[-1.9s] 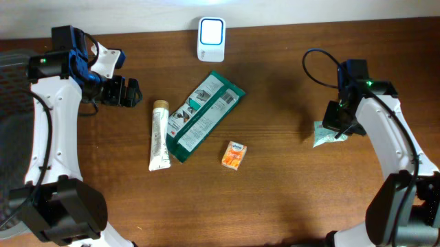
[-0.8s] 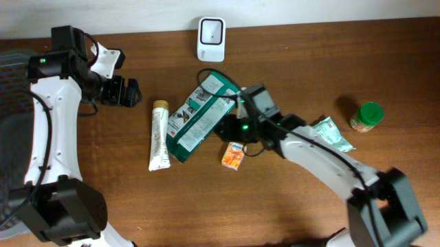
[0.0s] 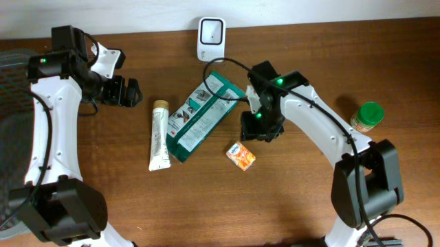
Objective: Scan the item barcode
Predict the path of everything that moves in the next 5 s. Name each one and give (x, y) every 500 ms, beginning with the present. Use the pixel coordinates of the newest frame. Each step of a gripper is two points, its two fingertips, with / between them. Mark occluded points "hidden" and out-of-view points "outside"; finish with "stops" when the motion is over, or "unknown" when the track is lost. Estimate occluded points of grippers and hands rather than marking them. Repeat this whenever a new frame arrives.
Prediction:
orange tissue pack: (241, 156) (234, 147) (221, 131) (225, 120) (233, 60) hidden hidden hidden (318, 112) stops
robot's right gripper: (242, 140)/(255, 139) (246, 156)/(255, 155) (234, 152)/(234, 152) (238, 122)/(238, 122) (254, 103)/(254, 103) (221, 22)/(221, 22) (222, 40)/(222, 40) (304, 91)/(305, 91) (306, 110)/(327, 118) (217, 112)/(233, 114) (190, 125)/(201, 119)

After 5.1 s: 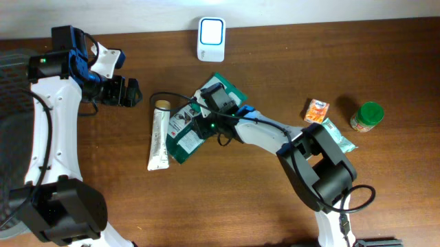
large green 3M pouch: (205, 118) (211, 125) (206, 118) (203, 114) (223, 152) (223, 154) (223, 154) (221, 148) (216, 134) (213, 127) (219, 134)
white tube with gold cap: (160, 136) (166, 136) (165, 136) (164, 137) (175, 141) (164, 139) stops
robot's right gripper: (192, 128)/(203, 123) (254, 125)/(254, 125) (213, 108)/(213, 108) (175, 103)/(175, 103) (208, 135)/(213, 134) (173, 130)/(180, 128) (250, 137)/(263, 136) (256, 179)/(267, 179) (253, 150)/(263, 152) (221, 98)/(232, 99) (197, 131)/(208, 131)

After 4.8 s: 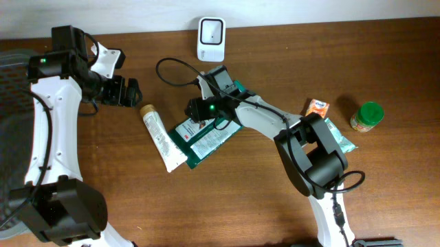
large green 3M pouch: (212, 124) (230, 149) (233, 154) (233, 154) (229, 149) (230, 148) (230, 148) (230, 148) (230, 148) (230, 148) (211, 134)
robot's left gripper: (109, 94)/(141, 97) (109, 94)/(141, 97) (109, 94)/(141, 97) (109, 94)/(141, 97) (109, 94)/(141, 97) (109, 94)/(141, 97) (109, 94)/(141, 97) (114, 93)/(146, 94) (201, 113)/(201, 113) (216, 126)/(216, 126) (192, 114)/(192, 114)
robot's right gripper: (186, 112)/(197, 109) (237, 131)/(251, 130) (270, 145)/(286, 144) (275, 181)/(277, 182) (260, 137)/(261, 137) (207, 110)/(216, 109) (230, 106)/(257, 106) (232, 112)/(260, 111) (249, 126)/(253, 127) (249, 125)/(255, 126) (231, 131)/(247, 135)

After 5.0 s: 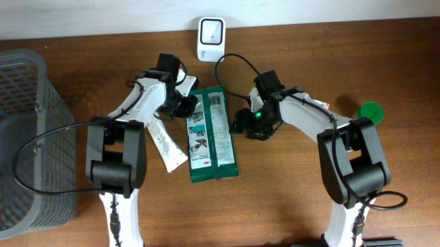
large green 3M pouch: (211, 134) (213, 140) (213, 142) (213, 142) (214, 143) (213, 143) (207, 146) (211, 146) (214, 146) (211, 146) (226, 139)
robot's left gripper: (192, 114)/(192, 114) (191, 116)/(191, 116) (162, 87)/(162, 87) (194, 101)/(194, 101) (200, 116)/(200, 116) (201, 116)/(201, 116) (201, 118)/(201, 118) (201, 120)/(201, 120) (201, 120)/(201, 120) (201, 120)/(201, 120) (193, 102)/(194, 102)
robot's right gripper: (231, 131)/(247, 135) (196, 132)/(198, 133) (222, 135)/(222, 135) (210, 130)/(211, 130) (207, 135)/(215, 136) (215, 155)/(228, 158) (225, 129)/(231, 133) (228, 124)/(234, 126) (238, 148)/(253, 147) (205, 143)/(213, 144) (224, 139)/(224, 139)

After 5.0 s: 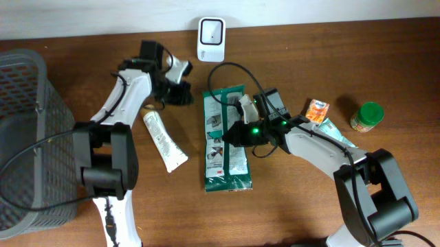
large green 3M pouch: (226, 139) (222, 141) (221, 143) (242, 101) (254, 45) (264, 46) (274, 63) (318, 103) (350, 128) stops
robot's left gripper: (193, 102)/(194, 102) (111, 61)/(130, 58) (102, 65)/(135, 61) stops
robot's right gripper: (224, 139)/(224, 139) (220, 144)/(220, 144) (220, 144)/(220, 144) (237, 117)/(237, 117) (253, 28)/(253, 28) (245, 42)/(245, 42) (262, 43)/(262, 43) (342, 122)/(346, 122) (281, 73)/(309, 72) (168, 139)/(184, 129) (164, 148)/(171, 143)

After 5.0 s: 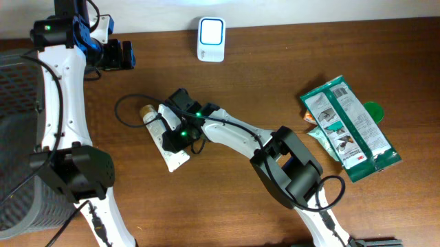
large green 3M pouch: (350, 128) (350, 128) (350, 128) (350, 128) (350, 128) (350, 128) (350, 128) (350, 128) (352, 128) (356, 128) (359, 128)
white tube with gold cap: (164, 139) (222, 131) (221, 132) (225, 127) (232, 116) (237, 61) (233, 33) (235, 38) (257, 57) (297, 101) (329, 136)
robot's right gripper: (164, 148)/(171, 143) (221, 141)/(224, 141) (217, 133)/(218, 133) (220, 129)/(220, 129) (230, 115)/(230, 115) (242, 56)/(242, 56) (232, 33)/(232, 32) (231, 41)/(231, 41) (256, 106)/(256, 106) (320, 136)/(332, 136) (258, 99)/(277, 97)

